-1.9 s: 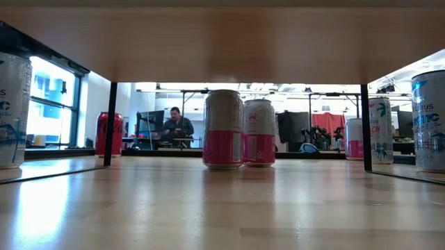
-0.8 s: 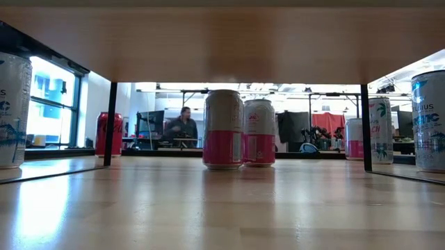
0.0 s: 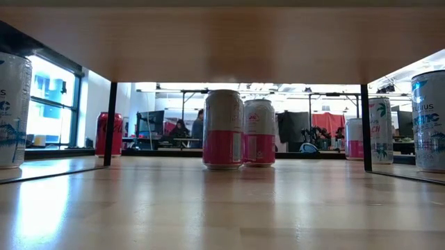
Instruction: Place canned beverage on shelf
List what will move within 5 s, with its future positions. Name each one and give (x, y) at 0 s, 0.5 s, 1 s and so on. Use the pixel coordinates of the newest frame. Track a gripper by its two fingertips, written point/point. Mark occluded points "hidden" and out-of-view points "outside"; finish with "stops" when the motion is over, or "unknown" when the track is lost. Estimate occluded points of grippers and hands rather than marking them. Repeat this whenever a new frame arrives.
red Coca-Cola can: (109, 134) (109, 134) (109, 134) (109, 134) (109, 134) (109, 134) (109, 134) (108, 134) (111, 128) (135, 86) hidden
black robot gripper: outside outside outside outside (104, 98)/(129, 99) (100, 115)/(125, 115) (98, 124)/(123, 124) (99, 125)/(123, 125) (101, 118)/(125, 119) (125, 75)/(149, 75) outside

